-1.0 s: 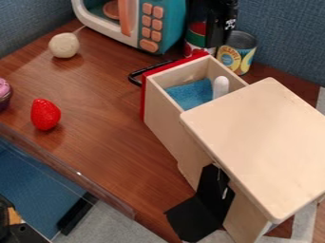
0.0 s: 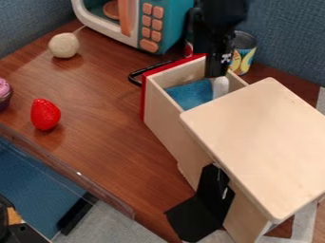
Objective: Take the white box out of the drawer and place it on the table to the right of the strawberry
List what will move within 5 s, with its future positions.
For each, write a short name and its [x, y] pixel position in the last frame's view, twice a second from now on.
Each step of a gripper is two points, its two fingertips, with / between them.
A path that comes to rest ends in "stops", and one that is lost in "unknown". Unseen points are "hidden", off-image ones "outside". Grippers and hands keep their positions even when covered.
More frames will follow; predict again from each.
white plastic block: [220, 95] [220, 95] hidden hidden [219, 86] [205, 55] [165, 53] [126, 95] [109, 126] [91, 130] [86, 134]
black robot gripper: [217, 77]/[200, 58] [218, 91]/[208, 71] [220, 101]/[216, 87] [219, 94]/[215, 82] [218, 87]/[214, 77] [204, 51]/[201, 44] [169, 48]/[165, 41] [126, 91]/[127, 82] [104, 125]/[108, 115] [86, 131]/[90, 119] [80, 135]/[85, 122]

